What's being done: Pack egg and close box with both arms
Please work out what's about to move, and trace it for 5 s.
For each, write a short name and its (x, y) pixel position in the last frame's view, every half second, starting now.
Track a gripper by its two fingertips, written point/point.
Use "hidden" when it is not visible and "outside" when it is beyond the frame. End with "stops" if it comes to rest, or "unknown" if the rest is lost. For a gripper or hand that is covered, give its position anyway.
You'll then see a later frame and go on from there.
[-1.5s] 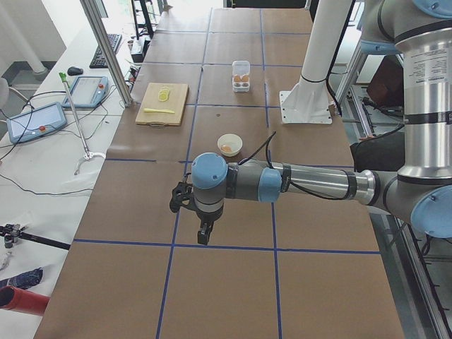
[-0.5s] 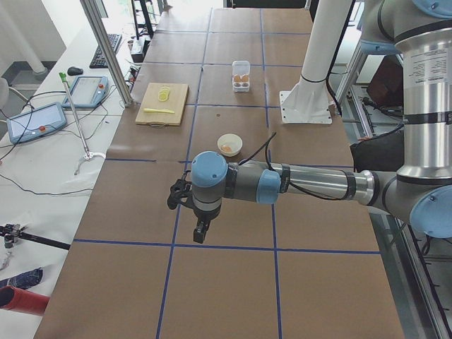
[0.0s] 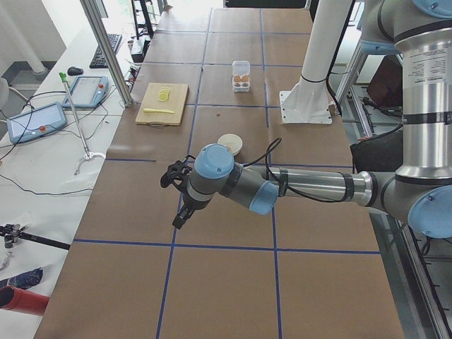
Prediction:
robot's left gripper: (180, 224)/(196, 204) (159, 207)/(180, 191) (168, 186)/(187, 172) (192, 161)/(203, 144) (214, 144)/(219, 131) (224, 141)/(228, 130) (227, 142)/(232, 132) (226, 146)/(232, 136) (226, 148)/(232, 138) stops

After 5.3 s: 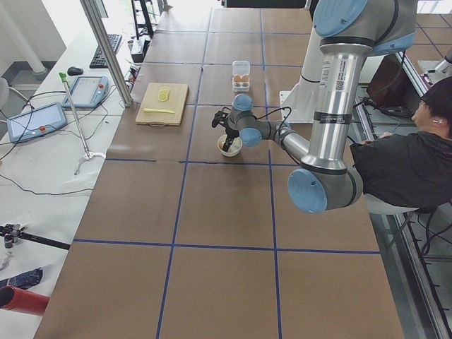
brown egg: (226, 148) (226, 148) (227, 147) (229, 146) (228, 139) (227, 130) (219, 106) (220, 92) (230, 87) (238, 83) (242, 83)
robot's left gripper: (226, 151)/(231, 141) (225, 151)/(230, 141) (224, 150)/(230, 141) (225, 149)/(229, 141) (224, 145)/(228, 139) (222, 133)/(227, 127) (213, 107)/(219, 102) (215, 88)/(222, 84) (228, 82)/(235, 79) (235, 79)/(241, 76) (238, 79)/(245, 76)

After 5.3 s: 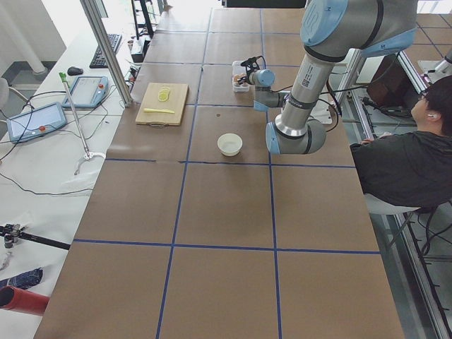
robot's left gripper: (240, 80)/(247, 77) (241, 79)/(248, 76) (241, 79)/(249, 75) (237, 78)/(250, 72) (230, 79)/(242, 72) (210, 93)/(221, 84) (189, 126)/(200, 114) (179, 184)/(191, 167) (195, 236)/(206, 214) (203, 242)/(213, 218) (202, 240)/(211, 217)
robot's right gripper: (224, 7)/(220, 2) (224, 7)/(220, 2) (224, 7)/(220, 2) (224, 7)/(220, 2) (224, 7)/(220, 2) (224, 7)/(220, 2) (224, 7)/(221, 2) (224, 7)/(220, 2) (224, 7)/(222, 3) (229, 22)/(229, 21) (235, 43)/(235, 43)

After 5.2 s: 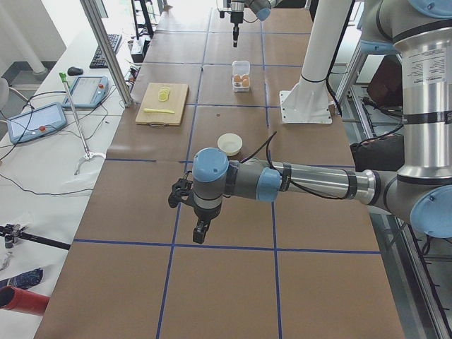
robot's left gripper: (201, 239)/(211, 216) (198, 237)/(208, 214) (197, 236)/(208, 213) (199, 240)/(209, 216) (203, 245)/(213, 221) (214, 243)/(224, 219) (214, 248)/(222, 222) (213, 251)/(221, 226) stops
robot's right gripper: (236, 50)/(236, 50) (237, 71)/(237, 71) (235, 71)/(235, 71) (228, 57)/(228, 56) (220, 34)/(219, 28) (224, 12)/(222, 6) (233, 6)/outside stops

